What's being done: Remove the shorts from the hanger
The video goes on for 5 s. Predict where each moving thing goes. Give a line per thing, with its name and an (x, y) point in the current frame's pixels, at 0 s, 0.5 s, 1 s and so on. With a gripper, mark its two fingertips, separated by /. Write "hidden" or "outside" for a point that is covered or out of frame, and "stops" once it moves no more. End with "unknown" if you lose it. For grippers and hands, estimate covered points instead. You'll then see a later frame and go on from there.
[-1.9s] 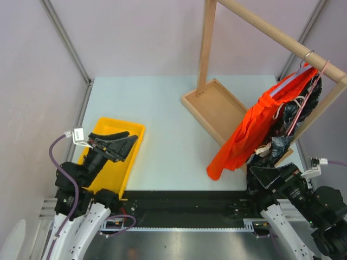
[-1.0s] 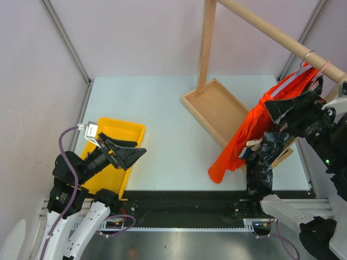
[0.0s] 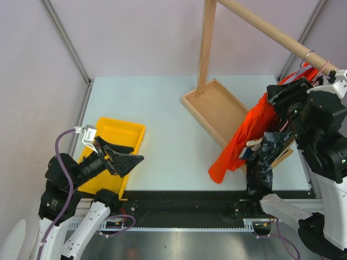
orange shorts: (257, 123) (257, 120) (252, 109) (221, 111) (205, 120) (206, 122) (205, 123) (205, 124) (207, 128) (217, 135) (219, 138)
lilac hanger: (289, 86) (284, 83) (265, 67) (222, 74) (206, 85) (207, 89) (206, 90) (205, 91) (210, 96) (223, 102) (225, 107)
robot's left gripper: (134, 147)/(143, 154) (135, 150)/(143, 159) (141, 147)/(145, 158) (172, 135)/(177, 148) (184, 133)/(197, 145) (176, 122)/(187, 128) (183, 120)/(189, 123) (186, 121)/(192, 124) (196, 130)/(196, 130) (203, 145)/(203, 145) (198, 150)/(198, 150)
robot's right gripper: (268, 85)/(275, 92) (269, 87)/(269, 87) (252, 75)/(252, 75) (202, 92)/(202, 92) (190, 109)/(190, 109) (192, 109)/(192, 109) (191, 111)/(191, 111) (190, 113)/(190, 113) (200, 113)/(200, 113) (217, 104)/(217, 104) (222, 101)/(222, 101)

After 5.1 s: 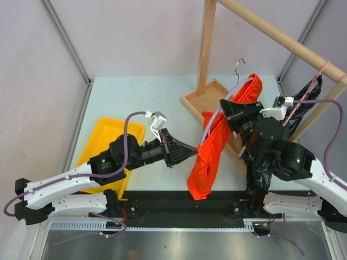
orange shorts: (219, 139) (215, 149) (207, 151) (203, 151) (198, 149) (195, 149) (191, 148) (186, 148) (159, 139) (97, 123) (84, 125)
lilac hanger: (226, 108) (221, 113) (210, 125) (214, 116) (235, 93) (257, 85) (266, 82) (269, 81) (271, 82) (270, 85) (266, 86)
robot's left gripper: (197, 152)/(197, 152) (194, 158)/(194, 158) (194, 123)/(194, 123) (180, 131)/(180, 131) (162, 135)/(162, 135) (156, 138)/(156, 138) (152, 138)/(152, 138) (147, 127)/(147, 127) (131, 88)/(131, 88) (59, 39)/(59, 39) (54, 55)/(54, 55)
robot's right gripper: (223, 100)/(223, 100) (224, 97)/(224, 97) (209, 113)/(209, 113) (208, 108)/(208, 108) (226, 87)/(226, 87) (252, 73)/(252, 73) (257, 73)/(257, 73) (244, 80)/(245, 87) (247, 88)/(256, 102) (248, 93)/(259, 102) (240, 98)/(251, 106)

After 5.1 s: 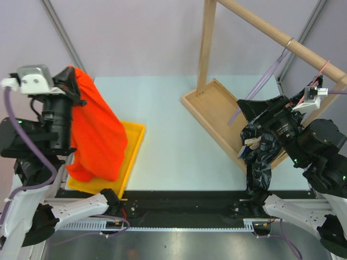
orange shorts: (96, 132) (103, 132) (86, 143) (91, 156) (107, 159) stops
lilac hanger: (265, 86) (270, 88) (270, 88) (271, 89) (269, 88) (266, 87) (268, 89) (266, 88) (267, 89) (272, 91) (272, 91)
robot's left gripper: (73, 66)/(73, 66) (88, 70)/(88, 70) (31, 97)/(31, 97) (86, 100)/(86, 100) (94, 107)/(94, 107) (108, 142)/(108, 142) (101, 146)/(114, 133) (120, 132)/(133, 128) (176, 156)/(187, 164) (201, 184)/(213, 200) (203, 183)/(216, 199)
robot's right gripper: (237, 99)/(248, 106) (240, 103)/(251, 109) (237, 104)/(248, 110) (235, 106)/(246, 112) (235, 107)/(246, 113) (236, 110)/(246, 116) (236, 110)/(247, 115) (260, 101)/(271, 105) (281, 113)/(296, 121) (273, 121)/(286, 129) (278, 116)/(287, 123)

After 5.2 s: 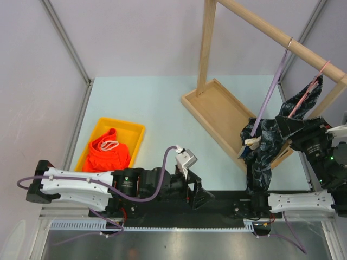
lilac hanger: (272, 91) (269, 90) (264, 87) (266, 85) (266, 82) (268, 79) (272, 77) (269, 78) (268, 83) (267, 88) (270, 88)
dark patterned shorts: (273, 140) (272, 140) (270, 140) (269, 139) (269, 140) (268, 140) (266, 140) (268, 139) (269, 129) (259, 135) (256, 140)
pink wire hanger: (301, 104) (298, 104) (296, 104) (296, 103) (297, 104) (298, 103) (298, 103) (295, 99) (296, 85) (287, 95) (281, 101)
robot's left gripper: (201, 180)/(214, 196) (194, 178)/(206, 194) (191, 177)/(203, 192) (188, 176)/(200, 191) (186, 176)/(199, 192) (188, 178)/(201, 194) (187, 178)/(200, 194) (187, 178)/(199, 193) (186, 178)/(198, 193) (191, 170)/(204, 187) (217, 142)/(233, 162)
robot's right gripper: (275, 115)/(283, 121) (270, 116)/(277, 121) (261, 120)/(268, 123) (248, 108)/(269, 116) (268, 91)/(293, 106) (278, 89)/(299, 105) (274, 94)/(286, 104) (273, 97)/(275, 99) (272, 88)/(273, 88) (267, 93)/(267, 94) (256, 102)/(256, 102)

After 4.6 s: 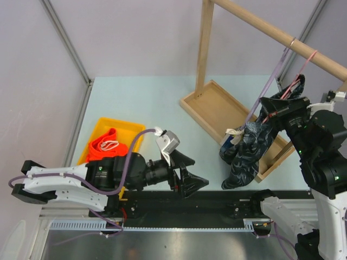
lilac hanger: (267, 88) (271, 88) (269, 88) (265, 86) (262, 79) (269, 78) (266, 83) (264, 84) (266, 80) (268, 74) (268, 76)
dark patterned shorts: (258, 138) (256, 141) (254, 142) (245, 145) (230, 145) (207, 144) (209, 155) (213, 159) (215, 160) (218, 161) (219, 162)
pink wire hanger: (285, 97) (280, 101) (279, 102) (261, 104) (238, 101) (227, 105) (232, 125) (238, 132) (243, 135) (246, 138) (245, 139)
robot's left gripper: (195, 162)/(208, 181) (225, 141)/(242, 161) (241, 132)/(257, 148) (246, 140)/(246, 140) (204, 131)/(204, 132) (185, 132)/(185, 132) (196, 149)/(196, 149) (201, 152)/(201, 152) (204, 154)/(204, 154) (207, 156)/(207, 157) (203, 138)/(214, 157)
robot's right gripper: (261, 97)/(261, 97) (255, 102)/(255, 103) (254, 104)/(254, 105) (251, 103)/(252, 105) (237, 109)/(248, 115) (228, 113)/(241, 111) (231, 114)/(246, 113) (237, 114)/(243, 114) (241, 119)/(250, 119) (246, 119)/(246, 119) (246, 119)/(246, 119)

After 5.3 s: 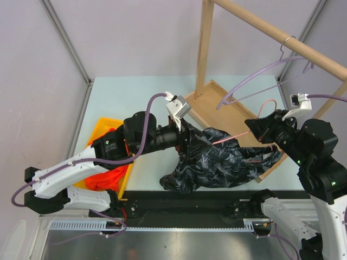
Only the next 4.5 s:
dark patterned shorts: (219, 162) (218, 161) (213, 160) (203, 165) (192, 161) (179, 152) (181, 157) stops
pink wire hanger: (245, 139) (246, 139) (244, 132) (236, 130) (239, 130) (240, 132) (241, 133) (241, 134) (240, 135) (239, 136)
robot's left gripper: (203, 133)/(211, 144) (206, 136)/(206, 136) (170, 128)/(170, 128) (194, 137)/(194, 137) (163, 114)/(163, 114) (190, 112)/(190, 112) (206, 132)/(206, 132) (174, 137)/(191, 143) (162, 157)/(178, 163) (174, 162)/(177, 164)
robot's right gripper: (246, 119)/(247, 119) (247, 119)/(248, 119) (263, 119)/(264, 120) (243, 104)/(243, 105) (252, 109)/(252, 109) (252, 111)/(252, 111) (254, 113)/(254, 113) (253, 114)/(254, 114) stops

